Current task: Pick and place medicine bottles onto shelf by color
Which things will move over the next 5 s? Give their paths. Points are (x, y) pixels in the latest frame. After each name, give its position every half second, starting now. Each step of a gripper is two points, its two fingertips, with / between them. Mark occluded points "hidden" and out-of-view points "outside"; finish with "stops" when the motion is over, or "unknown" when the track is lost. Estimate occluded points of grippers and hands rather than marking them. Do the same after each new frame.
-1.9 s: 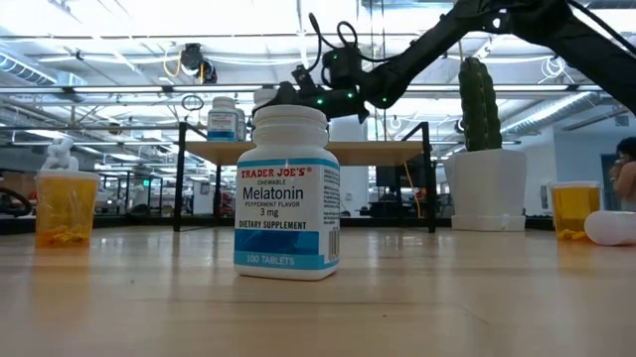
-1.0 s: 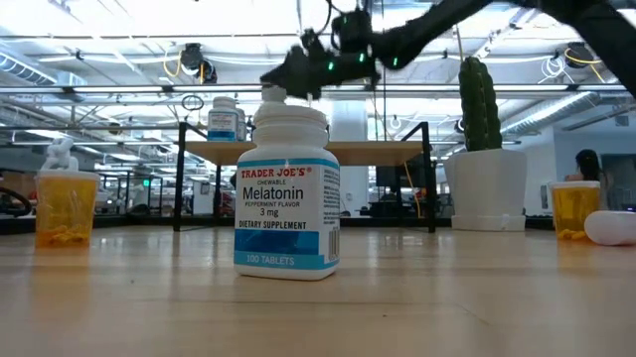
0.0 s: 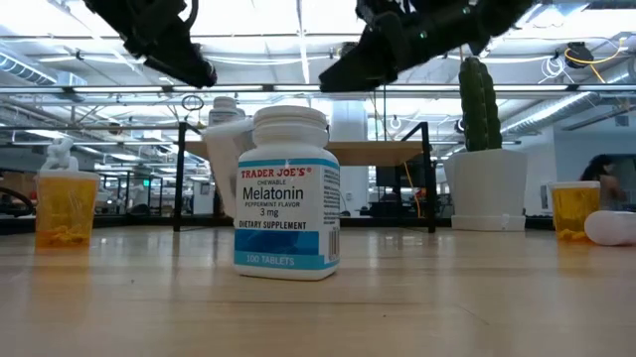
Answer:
white bottle with purple label: (236, 170) (262, 181) (267, 183) (267, 173) (266, 148) (265, 123) (289, 71) (345, 15) (335, 10) (320, 0) (305, 0)
robot's left gripper: (205, 87)/(215, 87) (208, 113)/(219, 102) (210, 112)/(221, 100) (208, 106)/(220, 96) (208, 106)/(220, 95) (196, 102)/(205, 77) (197, 56)/(195, 7) (233, 64)/(231, 8) (308, 51)/outside (319, 24)/outside (318, 15)/outside
robot's right gripper: (319, 76)/(321, 86) (310, 67)/(311, 89) (265, 113)/(275, 122) (267, 129)/(276, 138) (261, 154)/(270, 160) (256, 130)/(258, 120) (291, 94)/(274, 47) (357, 48)/outside (340, 41)/outside (331, 19)/outside (327, 19)/outside

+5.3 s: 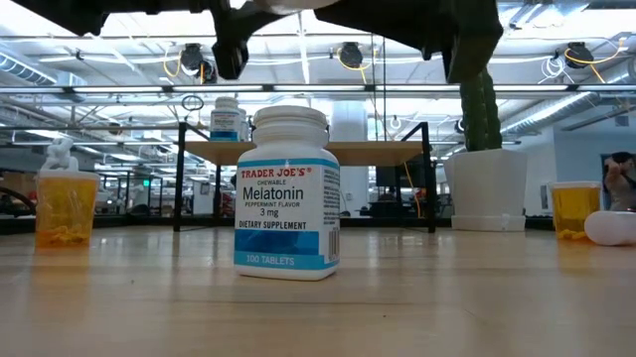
white bottle with purple label: (296, 0) (283, 29) (270, 59) (262, 76) (262, 73) (285, 53) (277, 100) (275, 116) (276, 120) stops
robot's left gripper: outside outside (272, 41)/(282, 15) (275, 43)/(284, 19) (278, 37)/(284, 11) outside outside (215, 12)/outside stops
robot's right gripper: (325, 15)/outside (356, 6)/(365, 18) (302, 4)/(309, 58) (245, 42)/(265, 78) (248, 47)/(255, 76) (278, 19)/(288, 32) (269, 91)/(278, 99) (270, 116)/(278, 122) (269, 107)/(279, 116) (276, 76)/(284, 83) (283, 85)/(289, 91)

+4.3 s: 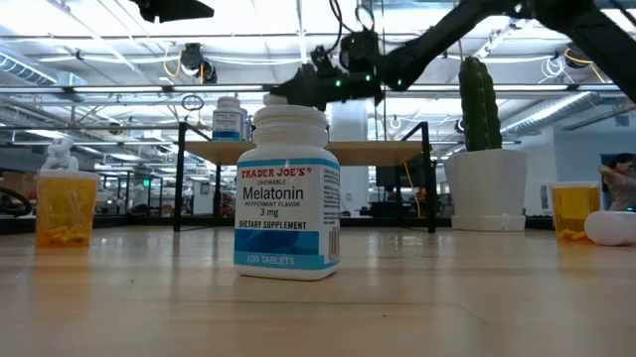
white bottle with blue label: (227, 121) (227, 121) (227, 121) (227, 121) (227, 121) (227, 121) (225, 121) (219, 120) (213, 119) stops
robot's left gripper: (216, 14)/outside (216, 15)/outside (216, 12)/outside (216, 14)/outside (216, 17)/outside (216, 22)/(227, 4) (215, 24)/(227, 7) (215, 25)/(226, 7) (215, 27)/(226, 9) (214, 30)/(225, 14) (217, 24)/(228, 5)
robot's right gripper: (271, 89)/(280, 98) (287, 63)/(293, 69) (264, 106)/(272, 110) (274, 123)/(282, 126) (262, 114)/(271, 116) (251, 122)/(253, 122) (249, 130)/(250, 130) (254, 136)/(255, 136) (235, 118)/(236, 118) (250, 117)/(250, 117) (300, 111)/(300, 116)

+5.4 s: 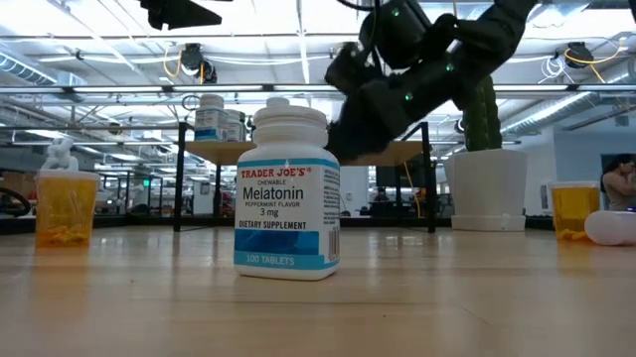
robot's left gripper: (224, 22)/outside (230, 22)/(242, 1) (230, 21)/(242, 2) (228, 24)/(241, 7) (228, 26)/(243, 9) (228, 26)/(243, 9) (228, 26)/(243, 8) (228, 27)/(243, 8) (229, 20)/outside (245, 58)/(252, 32) (222, 63)/(215, 19)
robot's right gripper: (304, 162)/(302, 166) (298, 192)/(298, 193) (265, 127)/(267, 131) (269, 82)/(275, 84) (268, 107)/(275, 110) (269, 120)/(276, 122) (268, 119)/(275, 122) (270, 97)/(280, 101) (299, 59)/(301, 74) (309, 60)/(309, 82) (272, 41)/(290, 93)

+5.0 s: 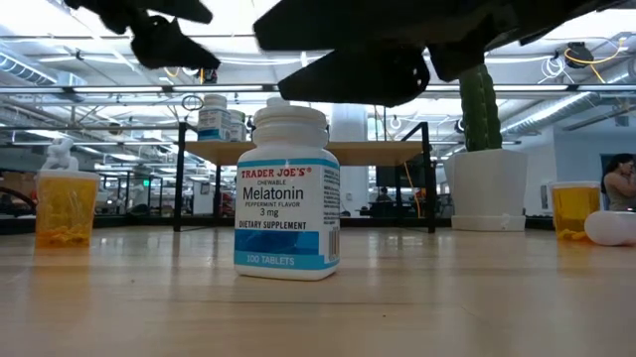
white melatonin bottle with blue label: (287, 194) (287, 194) (284, 194) (250, 79) (261, 100) (271, 121) stops
robot's left gripper: (222, 63)/(215, 19) (199, 68)/(184, 17) (194, 49)/outside (186, 36)/(181, 3) (193, 58)/(198, 53) (213, 49)/(218, 49) (201, 50)/(212, 49) (188, 34)/(188, 21) (147, 86)/(146, 76) stops
robot's right gripper: (272, 41)/(290, 93) (294, 135)/(321, 159) (282, 174)/(297, 184) (247, 70)/(254, 80) (266, 93)/(271, 98) (268, 117)/(272, 120) (270, 96)/(278, 99) (280, 59)/(286, 61) (168, 49)/(186, 63) (47, 149)/(91, 159) (57, 175)/(89, 184)

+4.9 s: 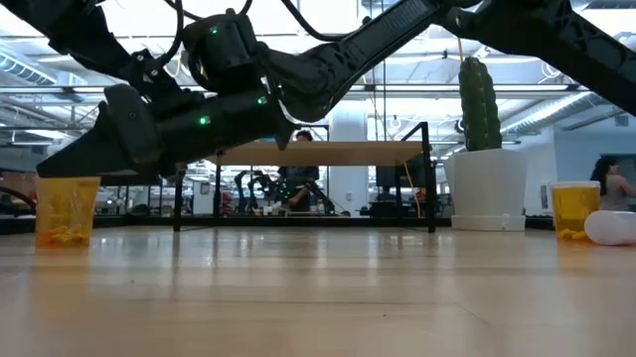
orange pill bottle: (66, 208) (78, 207) (190, 108) (318, 93) (317, 119) (317, 135) stops
robot's left gripper: (149, 83)/(147, 77) (149, 84)/(147, 77) (146, 86)/(143, 77) (148, 85)/(143, 77) (149, 84)/(145, 76) (152, 83)/(151, 76) (151, 84)/(149, 76) (180, 71)/(171, 62) (203, 57)/(197, 51) (219, 69)/(214, 64) (220, 72)/(216, 68)
robot's right gripper: (55, 175)/(90, 184) (73, 175)/(92, 181) (174, 79)/(180, 95) (306, 75)/(316, 78) (309, 118)/(319, 123) (307, 117)/(320, 123) (314, 67)/(327, 77) (389, 66)/(403, 82) (532, 118)/(540, 118) (565, 166)/(577, 165) (565, 185)/(573, 185)

